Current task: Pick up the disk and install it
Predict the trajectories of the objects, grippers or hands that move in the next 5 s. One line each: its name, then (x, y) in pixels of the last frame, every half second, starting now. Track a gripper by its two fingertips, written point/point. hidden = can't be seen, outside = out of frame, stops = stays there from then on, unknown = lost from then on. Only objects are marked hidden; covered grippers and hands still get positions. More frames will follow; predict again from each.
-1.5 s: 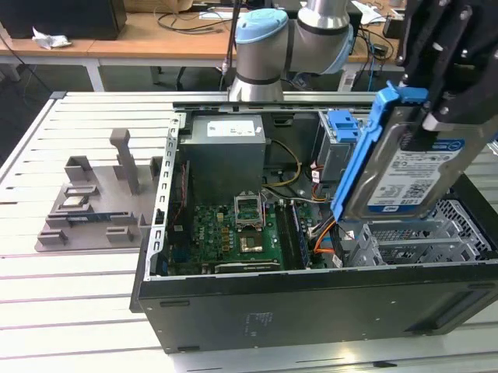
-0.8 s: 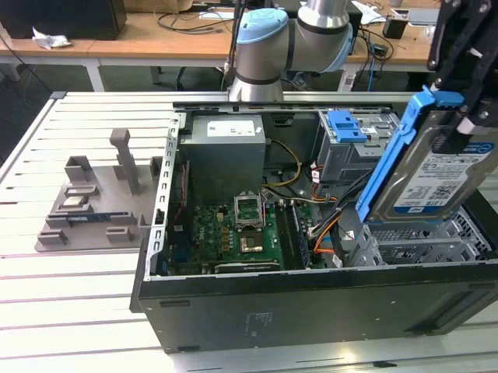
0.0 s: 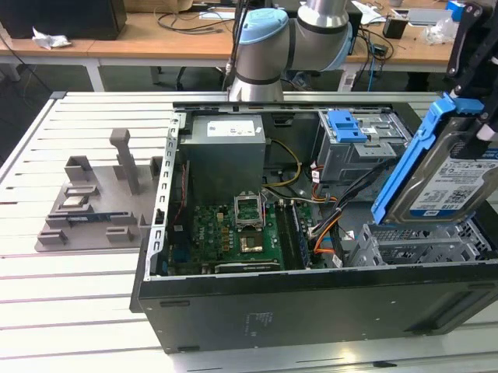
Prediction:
hard disk in blue caddy: (452, 164) (453, 165) (454, 166) (455, 167) (455, 168) (453, 173) (451, 180) (447, 184) (442, 189) (438, 195) (433, 201)
gripper: (448, 142)/(462, 161) (452, 143)/(466, 162) (452, 143)/(466, 162) (452, 143)/(466, 162) (450, 147)/(463, 166) (449, 152)/(462, 171) (446, 158)/(458, 176) (441, 162)/(453, 180) (437, 167)/(448, 185) (432, 174)/(442, 192) (425, 183)/(435, 201)

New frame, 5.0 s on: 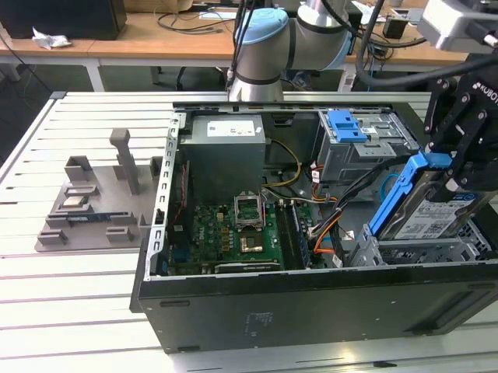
hard disk in blue caddy: (433, 201) (429, 206) (425, 210) (419, 218) (412, 229) (405, 239) (402, 243) stops
gripper: (425, 183)/(435, 201) (421, 189)/(431, 207) (417, 195)/(426, 213) (414, 199)/(423, 217) (414, 199)/(423, 217) (413, 196)/(425, 219) (413, 196)/(425, 219) (417, 205)/(420, 211) (418, 208)/(418, 208) (431, 209)/(431, 209) (438, 209)/(439, 210)

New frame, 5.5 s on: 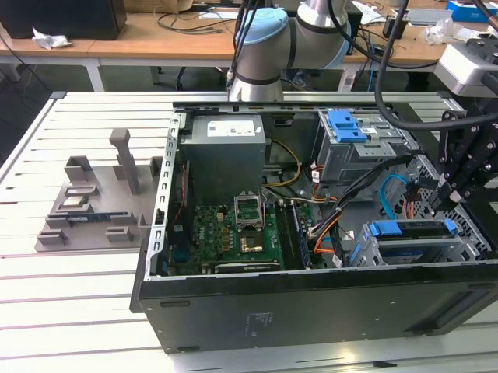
gripper: (439, 209)/(439, 210) (439, 209)/(439, 210) (436, 204)/(442, 215) (434, 201)/(444, 218) (436, 200)/(446, 217) (441, 197)/(452, 214) (442, 189)/(452, 205) (437, 177)/(446, 192) (434, 169)/(443, 183) (430, 167)/(439, 181) (426, 169)/(435, 183)

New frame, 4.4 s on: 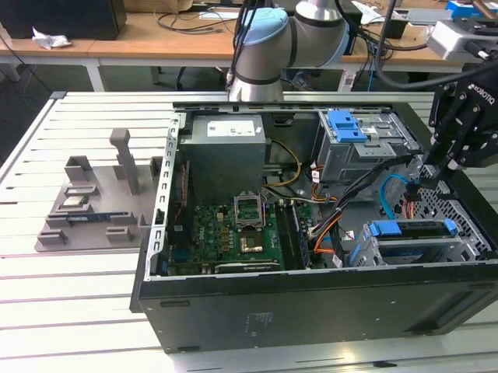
black power connector with colored wires: (413, 199) (413, 199) (413, 199) (413, 199) (413, 199) (411, 199) (409, 198) (408, 198) (405, 197) stops
gripper: (431, 167)/(440, 181) (427, 169)/(436, 182) (423, 173)/(432, 186) (424, 176)/(433, 189) (425, 177)/(434, 190) (426, 179)/(433, 189) (428, 182)/(430, 185) (428, 182)/(430, 185) (422, 182)/(424, 186) (420, 183)/(422, 186) (416, 186)/(418, 190)

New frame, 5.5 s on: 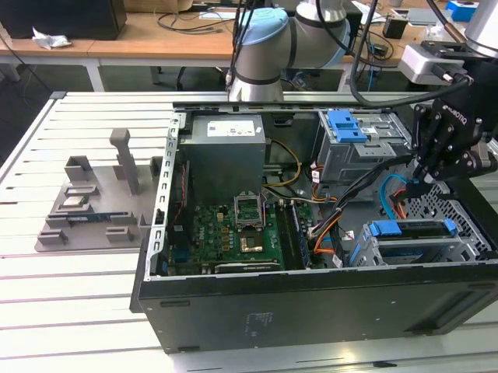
black power connector with colored wires: (402, 200) (403, 201) (403, 202) (403, 204) (403, 205) (404, 206) (405, 208) (406, 209) (408, 210) (410, 211) (413, 212)
gripper: (415, 190)/(417, 193) (415, 193)/(417, 196) (416, 196)/(418, 199) (417, 199)/(419, 203) (418, 202)/(420, 206) (418, 204)/(421, 208) (420, 208)/(422, 212) (421, 209)/(423, 213) (423, 211)/(425, 215) (426, 212)/(428, 216) (430, 214)/(432, 218)

